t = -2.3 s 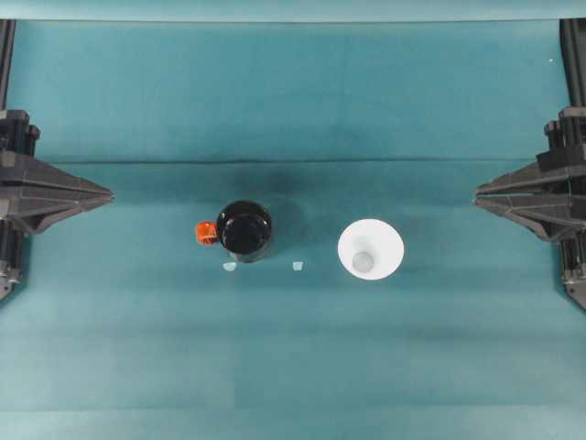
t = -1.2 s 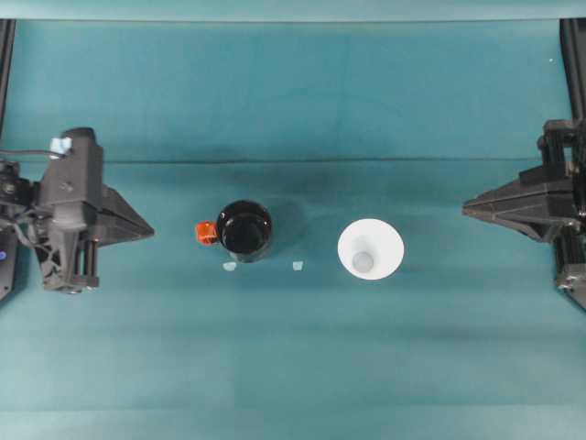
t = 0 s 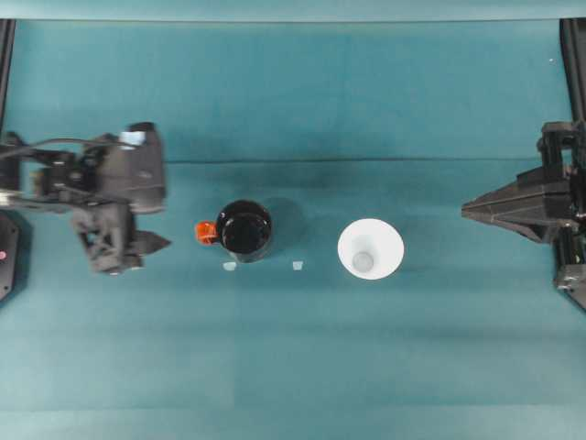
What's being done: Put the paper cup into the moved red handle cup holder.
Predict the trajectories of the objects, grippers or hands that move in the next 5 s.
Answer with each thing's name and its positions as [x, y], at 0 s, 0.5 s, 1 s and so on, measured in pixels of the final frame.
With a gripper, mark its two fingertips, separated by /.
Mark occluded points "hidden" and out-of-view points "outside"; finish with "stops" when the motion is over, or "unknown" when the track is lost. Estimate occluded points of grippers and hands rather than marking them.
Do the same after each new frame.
black cup holder with red handle: [239, 231] [239, 231] [239, 231] [240, 228] [245, 216] [253, 214] [277, 227] [289, 241] [289, 250] stops
left gripper: [166, 195]/[171, 243] [206, 207]/[205, 248] [218, 210]/[217, 248] [218, 218]/[218, 239] [220, 215]/[219, 224] [226, 213]/[225, 222] [250, 223]/[247, 234] [262, 237]/[260, 247] [263, 246]/[261, 257] [264, 250]/[262, 261] [265, 244]/[262, 268]

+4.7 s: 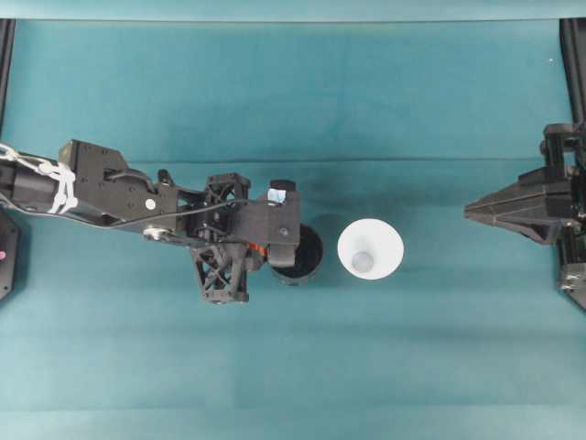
white paper cup: [371, 249] [371, 249] [371, 249] [371, 249] [371, 249] [371, 249] [371, 249] [371, 250] [372, 253] [381, 233] [377, 214]
left gripper: [265, 251]/[262, 262] [265, 240]/[262, 271] [257, 231]/[254, 275] [206, 202]/[202, 255] [166, 193]/[160, 248] [159, 192]/[154, 247] stops
right gripper: [464, 208]/[464, 215] [464, 208]/[464, 215] [464, 210]/[464, 216] [472, 206]/[472, 213] [495, 178]/[487, 212] [469, 176]/[452, 217] [416, 191]/[398, 230] [384, 214]/[367, 248] [379, 229]/[363, 257] [385, 214]/[368, 243] [380, 196]/[363, 226]

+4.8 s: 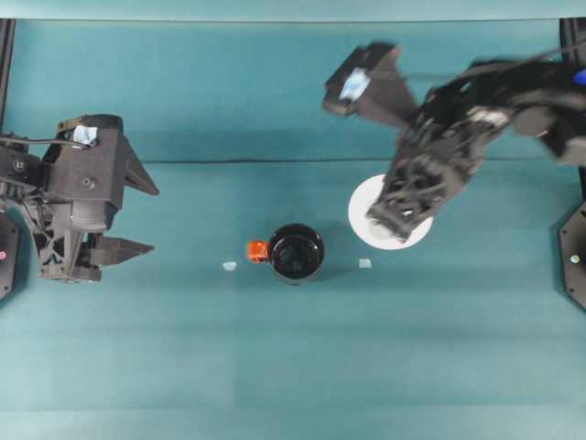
white paper cup: [390, 212] [358, 217] [326, 223] [298, 234] [295, 248] [294, 253] [298, 251] [304, 248] stops
right gripper: [392, 193]/[375, 224] [363, 201]/[344, 230] [333, 208]/[314, 237] [307, 219]/[288, 249] [303, 231]/[285, 262] [302, 236]/[284, 267] [302, 232]/[283, 268] [303, 222]/[281, 266] [304, 210]/[280, 257] [309, 192]/[290, 244] [344, 192]/[335, 249]

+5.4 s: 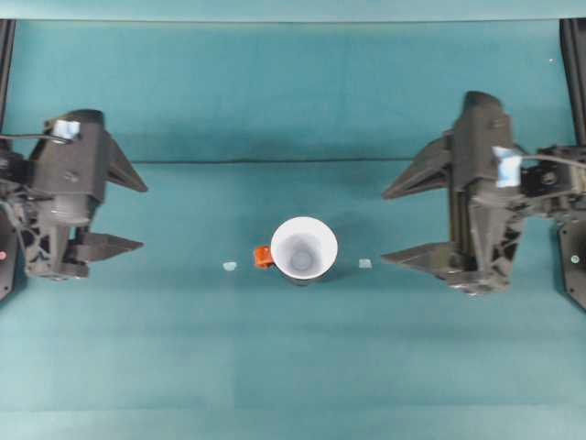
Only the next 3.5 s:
left gripper: [147, 190]/[144, 244] [137, 189]/[132, 243] stops
right gripper: [382, 196]/[381, 258] [414, 193]/[415, 255] [424, 194]/[425, 255] [428, 193]/[429, 255] stops

